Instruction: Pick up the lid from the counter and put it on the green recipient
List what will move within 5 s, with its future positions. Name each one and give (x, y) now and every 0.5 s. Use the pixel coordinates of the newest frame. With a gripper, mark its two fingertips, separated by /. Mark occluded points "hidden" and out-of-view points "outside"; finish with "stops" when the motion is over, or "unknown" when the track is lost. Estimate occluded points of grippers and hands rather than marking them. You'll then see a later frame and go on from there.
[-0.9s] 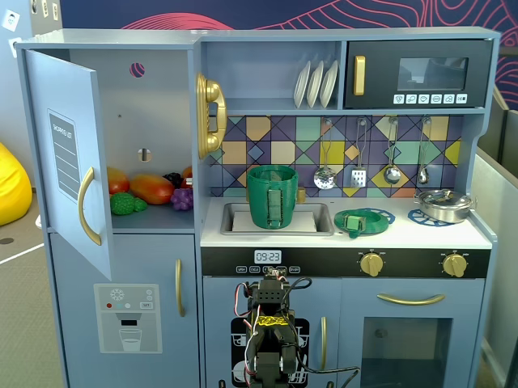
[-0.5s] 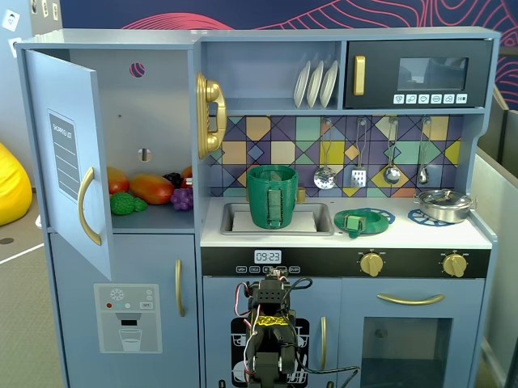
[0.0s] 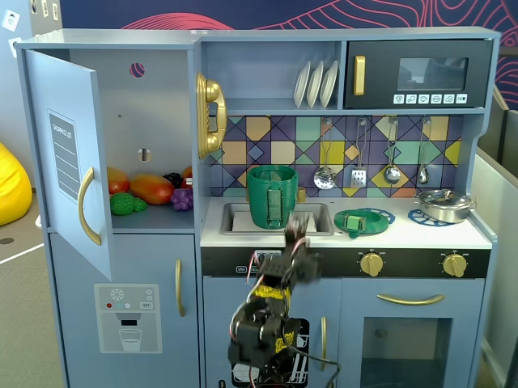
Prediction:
green lid: (361, 221) (361, 221) (361, 221) (361, 221) (361, 221) (361, 221) (360, 220) (347, 208) (315, 179) (286, 157) (273, 164)
black robot gripper: (299, 239)/(306, 240) (316, 217)/(333, 220) (329, 218)/(352, 223) (338, 218)/(363, 224) (341, 219)/(362, 224) (346, 220)/(361, 224) (345, 219)/(359, 223) (333, 207)/(346, 210) (304, 179)/(318, 181) (279, 157)/(293, 158) (268, 164)/(282, 164)

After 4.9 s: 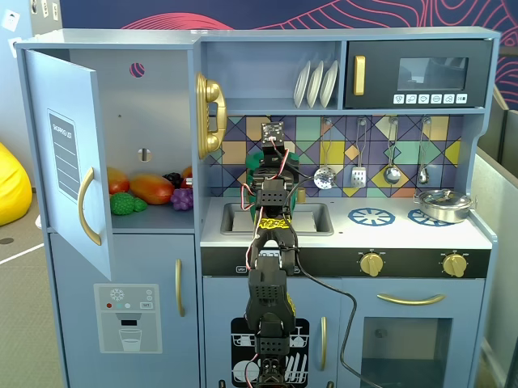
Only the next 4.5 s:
black robot gripper: (268, 162)/(282, 162) (268, 168)/(282, 168) (268, 171)/(282, 171) (265, 171)/(285, 171) (259, 166)/(287, 166) (259, 180)/(287, 180) (267, 230)/(287, 231) (270, 252)/(285, 252) (271, 264)/(281, 264) (273, 276)/(278, 276)

